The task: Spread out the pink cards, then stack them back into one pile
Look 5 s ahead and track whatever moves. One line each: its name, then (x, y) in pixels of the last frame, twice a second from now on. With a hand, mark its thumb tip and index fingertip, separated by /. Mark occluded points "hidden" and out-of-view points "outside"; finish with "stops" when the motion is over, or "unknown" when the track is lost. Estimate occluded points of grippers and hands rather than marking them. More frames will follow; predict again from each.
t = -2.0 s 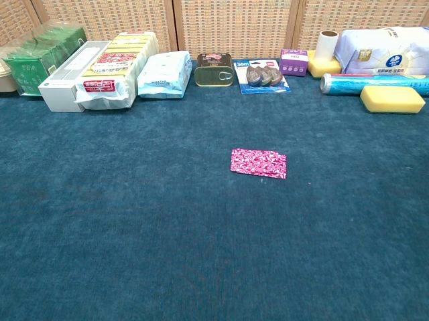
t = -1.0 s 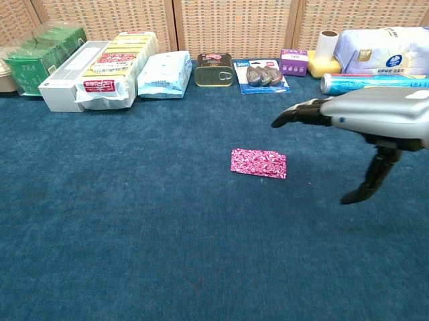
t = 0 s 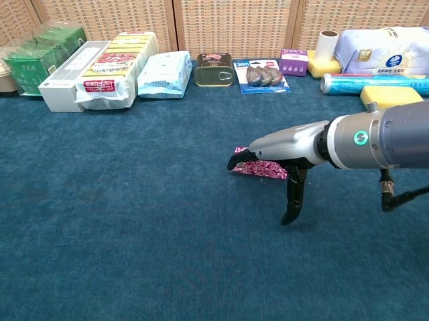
pink patterned card: (259, 160) (285, 150) (306, 145) (311, 144) stops
pink patterned card: (259, 162) (272, 161) (273, 160) (273, 160) (273, 160) (274, 160) (284, 162) (310, 171) (332, 182) (340, 187) (340, 187)
five-fingered robot hand: (283, 223)/(229, 169) (306, 211)/(258, 160) (321, 199)/(279, 150) (338, 180)/(303, 136) (329, 195)/(282, 145) (297, 207)/(254, 156) (305, 212)/(265, 165) (338, 226)/(291, 175) (360, 222)/(310, 167) (333, 172)/(299, 117) (278, 160)/(271, 116)

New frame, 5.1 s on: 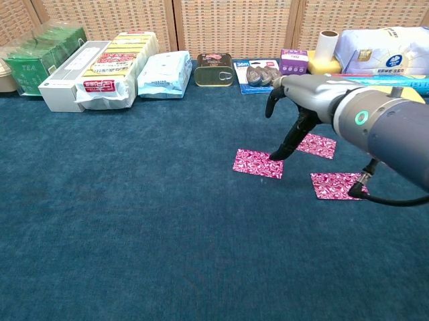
pink patterned card: (258, 164) (258, 164) (258, 164) (258, 164) (258, 164) (258, 164) (259, 165) (260, 160) (287, 138) (311, 137) (312, 141)
five-fingered robot hand: (271, 159)/(267, 116) (268, 170)/(268, 130) (267, 179)/(270, 140) (264, 179)/(268, 142) (263, 180)/(269, 144) (260, 180)/(267, 149) (265, 181)/(266, 153) (269, 175)/(267, 149) (297, 151)/(295, 126) (318, 150)/(318, 126) (318, 153)/(319, 131)

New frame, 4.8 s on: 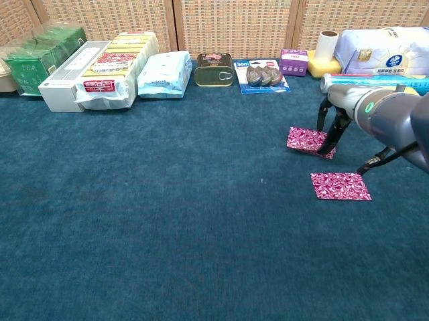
five-fingered robot hand: (319, 153)/(319, 130) (317, 154)/(318, 132) (318, 155)/(318, 134) (316, 154)/(317, 134) (317, 154)/(318, 134) (316, 154)/(317, 132) (319, 151)/(317, 127) (331, 164)/(322, 134) (345, 184)/(323, 144) (351, 198)/(325, 156) (349, 205)/(326, 166)

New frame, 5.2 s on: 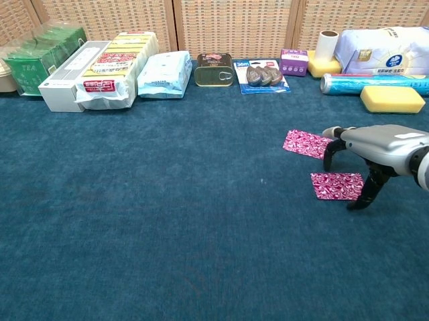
pink patterned card: (340, 187) (340, 187) (339, 185) (339, 184) (338, 184) (331, 177) (317, 147) (312, 140) stops
five-fingered robot hand: (349, 207)/(326, 170) (345, 202)/(330, 173) (345, 201)/(333, 175) (345, 202)/(330, 172) (344, 200)/(330, 170) (337, 191)/(326, 163) (319, 160)/(315, 134) (308, 151)/(311, 129) stops

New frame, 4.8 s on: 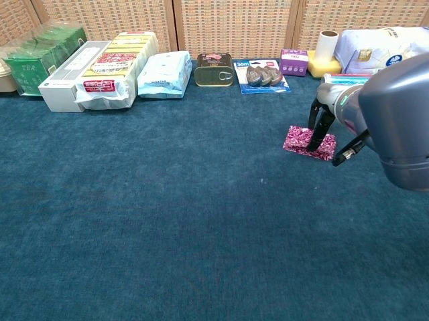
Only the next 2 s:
five-fingered robot hand: (308, 149)/(310, 128) (305, 152)/(307, 128) (313, 133)/(304, 81) (318, 121)/(302, 52) outside

